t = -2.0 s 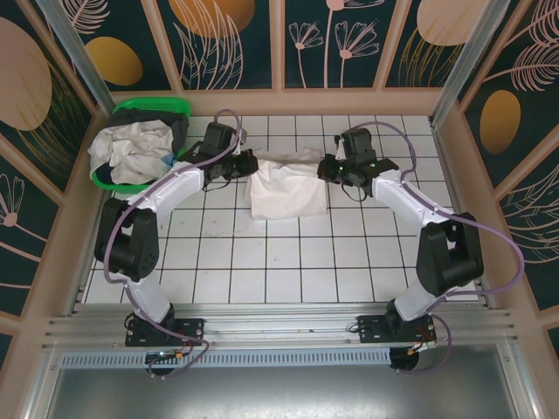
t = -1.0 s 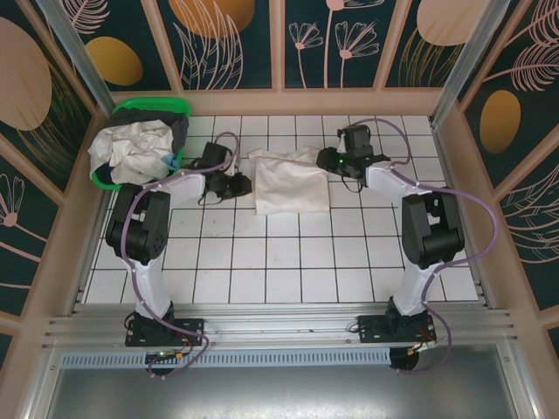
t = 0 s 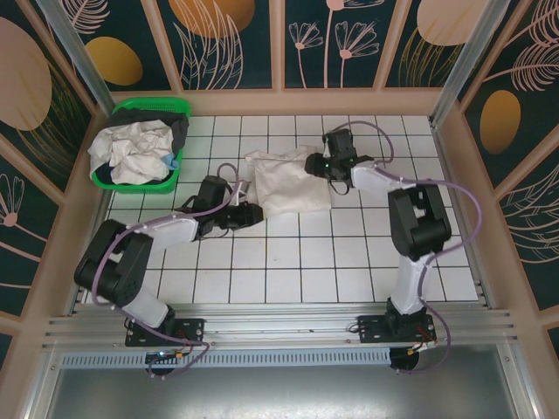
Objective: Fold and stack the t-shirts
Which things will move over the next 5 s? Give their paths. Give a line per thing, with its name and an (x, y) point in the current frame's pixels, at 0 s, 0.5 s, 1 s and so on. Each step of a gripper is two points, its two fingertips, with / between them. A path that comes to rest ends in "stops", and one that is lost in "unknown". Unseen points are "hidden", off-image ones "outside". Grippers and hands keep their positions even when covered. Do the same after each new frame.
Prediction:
white t-shirt: (291, 181) (296, 182) (306, 191) (323, 215) (321, 213) (319, 211) (316, 211) (314, 213) stops
robot's left gripper: (260, 217)/(265, 216) (268, 147)/(277, 145) (263, 195)/(270, 194) (298, 239)/(306, 238) (262, 195)/(271, 193) (274, 190)/(281, 188) (276, 192)/(278, 192) (278, 192)/(278, 191) (273, 191)/(275, 191) (280, 164)/(286, 164) (284, 180)/(287, 180)
robot's right gripper: (309, 165)/(319, 167) (305, 201)/(315, 203) (330, 180)/(342, 183) (315, 176)/(329, 178) (297, 209)/(309, 209) (293, 206)/(303, 205) (300, 201)/(300, 201) (297, 213)/(297, 213) (284, 227)/(290, 224) (291, 231)/(299, 228) (292, 240)/(301, 238)

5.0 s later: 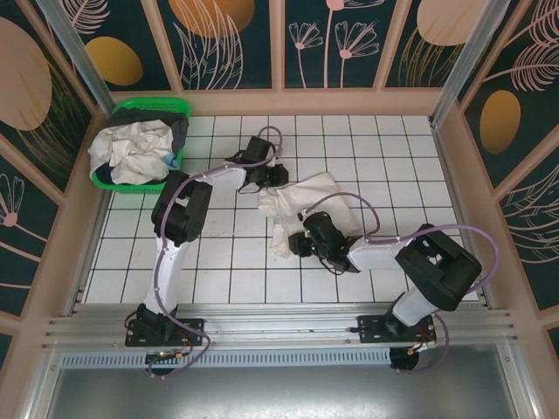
white t-shirt: (311, 215) (310, 215) (308, 216) (303, 216) (301, 216) (300, 217) (301, 217) (301, 217) (302, 217) (298, 218) (286, 219)
robot's left gripper: (284, 180)/(287, 179) (281, 170)/(285, 169) (295, 192)/(298, 192) (282, 181)/(285, 181) (264, 183)/(271, 183) (276, 207)/(284, 206) (279, 218)/(290, 217) (274, 217)/(287, 216) (283, 214)/(285, 214) (279, 196)/(280, 196) (254, 214)/(255, 214)
robot's right gripper: (292, 240)/(301, 238) (301, 236)/(310, 234) (293, 242)/(304, 239) (310, 218)/(324, 217) (314, 221)/(330, 221) (314, 224)/(330, 224) (317, 219)/(334, 219) (324, 217)/(341, 219) stops

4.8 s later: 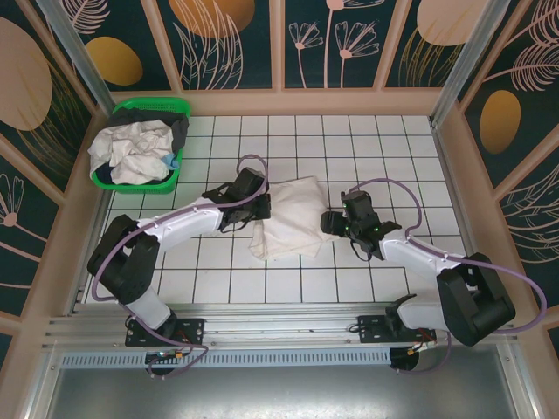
white t-shirt: (291, 219) (278, 220) (275, 219) (275, 221) (283, 216) (318, 196) (360, 174) (369, 172) (393, 154) (397, 149) (393, 146)
robot's left gripper: (264, 207)/(264, 207) (247, 223)/(255, 222) (244, 200)/(257, 198) (248, 189)/(256, 189) (245, 177)/(258, 176) (198, 181)/(230, 178) (191, 189)/(223, 185) (190, 199)/(221, 195) (187, 194)/(219, 191) (184, 189)/(217, 187) (185, 190)/(217, 187)
robot's right gripper: (326, 220)/(344, 221) (306, 220)/(324, 219) (296, 232)/(314, 229) (301, 241)/(321, 236) (276, 220)/(297, 214) (310, 198)/(330, 197) (355, 169)/(375, 173) (339, 182)/(358, 183) (368, 142)/(383, 151) (381, 146)/(398, 157) (387, 157)/(398, 168)

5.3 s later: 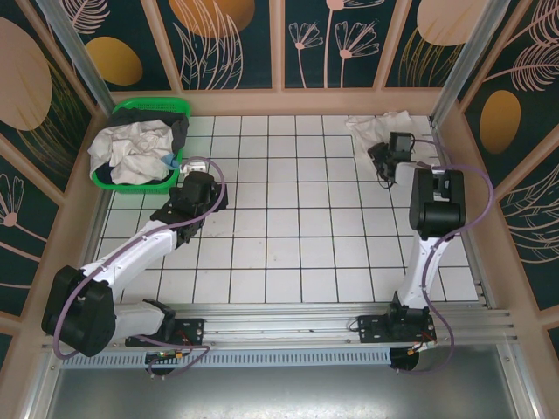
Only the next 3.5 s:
white t-shirt: (384, 146) (388, 146) (392, 146) (397, 147) (403, 149) stops
robot's left gripper: (184, 189)/(217, 187) (184, 189)/(217, 188) (186, 189)/(218, 188) (186, 189)/(218, 188) (178, 191)/(210, 188) (148, 209)/(180, 202) (152, 196)/(183, 191) (150, 190)/(181, 186)
robot's right gripper: (374, 152)/(381, 164) (366, 143)/(374, 156) (397, 136)/(407, 143) (417, 153)/(427, 161) (420, 141)/(437, 158) (380, 183)/(407, 195) (383, 191)/(413, 197) (390, 181)/(419, 189)

